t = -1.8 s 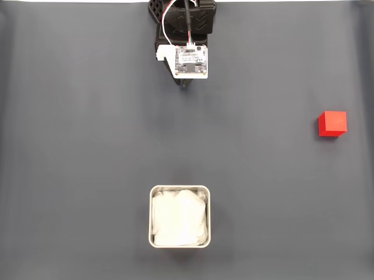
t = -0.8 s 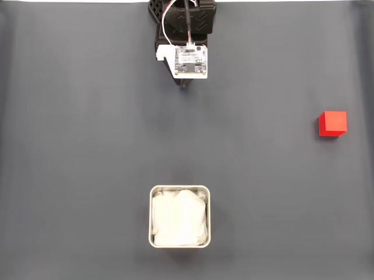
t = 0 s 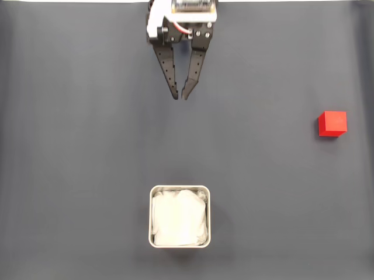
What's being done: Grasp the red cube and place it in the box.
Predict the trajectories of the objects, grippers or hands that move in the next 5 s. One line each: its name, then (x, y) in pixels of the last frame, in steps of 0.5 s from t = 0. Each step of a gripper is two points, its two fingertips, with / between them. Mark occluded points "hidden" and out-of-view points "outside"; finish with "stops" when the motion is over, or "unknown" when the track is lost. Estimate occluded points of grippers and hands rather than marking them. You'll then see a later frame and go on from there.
black robot gripper: (176, 99)/(183, 99) (191, 101)/(198, 100) (222, 99)/(229, 97) (269, 89)/(276, 84) (301, 81)/(310, 72) (317, 91)/(334, 71) (319, 101)/(343, 69) (321, 112)/(344, 74) (323, 122)/(344, 82) (324, 130)/(345, 89) (329, 137)/(349, 95)

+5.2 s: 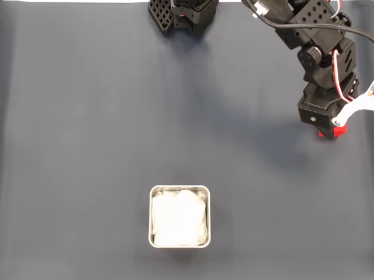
red cube: (333, 124) (333, 124) (333, 124) (333, 124) (331, 121) (329, 115) stops
black robot gripper: (331, 139)/(352, 97) (332, 138)/(352, 97) (332, 136)/(351, 96) (331, 137)/(351, 97) (335, 134)/(354, 93) (327, 126)/(348, 87) (322, 122)/(343, 84) (324, 123)/(345, 85) (324, 124)/(345, 86) (324, 125)/(344, 87) (321, 126)/(341, 91)

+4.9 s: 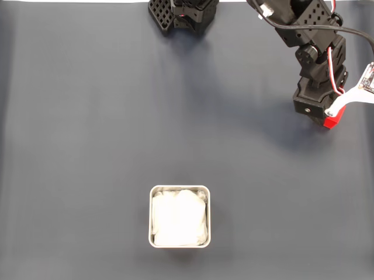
red cube: (330, 115) (329, 116) (329, 118) (326, 123) (322, 132) (311, 149) (284, 172) (250, 189) (217, 202) (196, 211) (184, 217)
black robot gripper: (321, 125)/(342, 89) (321, 126)/(337, 103) (322, 127)/(336, 107) (317, 133)/(333, 113) (311, 143)/(330, 121) (297, 159)/(321, 138) (267, 180)/(296, 163) (233, 194)/(264, 183) (200, 203)/(233, 200) (180, 211)/(213, 212) (168, 216)/(200, 220)

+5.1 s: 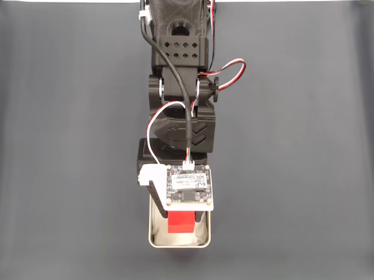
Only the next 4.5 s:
black robot gripper: (165, 218)/(198, 221) (165, 218)/(197, 221) (164, 212)/(255, 191) (165, 215)/(258, 194) (165, 217)/(259, 197) (175, 202)/(233, 192) (188, 153)/(196, 154) (185, 101)/(191, 102) (181, 83)/(186, 86) (181, 85)/(186, 87)

